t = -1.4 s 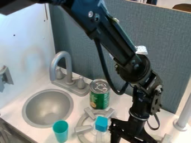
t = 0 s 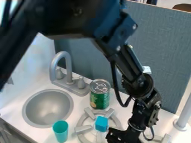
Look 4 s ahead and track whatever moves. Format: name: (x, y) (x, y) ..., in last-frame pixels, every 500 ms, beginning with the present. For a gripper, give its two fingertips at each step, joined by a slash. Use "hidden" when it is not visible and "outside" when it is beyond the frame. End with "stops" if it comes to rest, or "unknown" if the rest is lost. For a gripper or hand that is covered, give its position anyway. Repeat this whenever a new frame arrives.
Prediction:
small red block: hidden hidden hidden (162, 140) (171, 142) hidden (159, 142) stops
black robot gripper: outside outside outside (153, 142)/(167, 142) (163, 142)/(175, 142) outside (149, 142)/(176, 142) (123, 115)/(148, 121) (84, 83)/(106, 88)

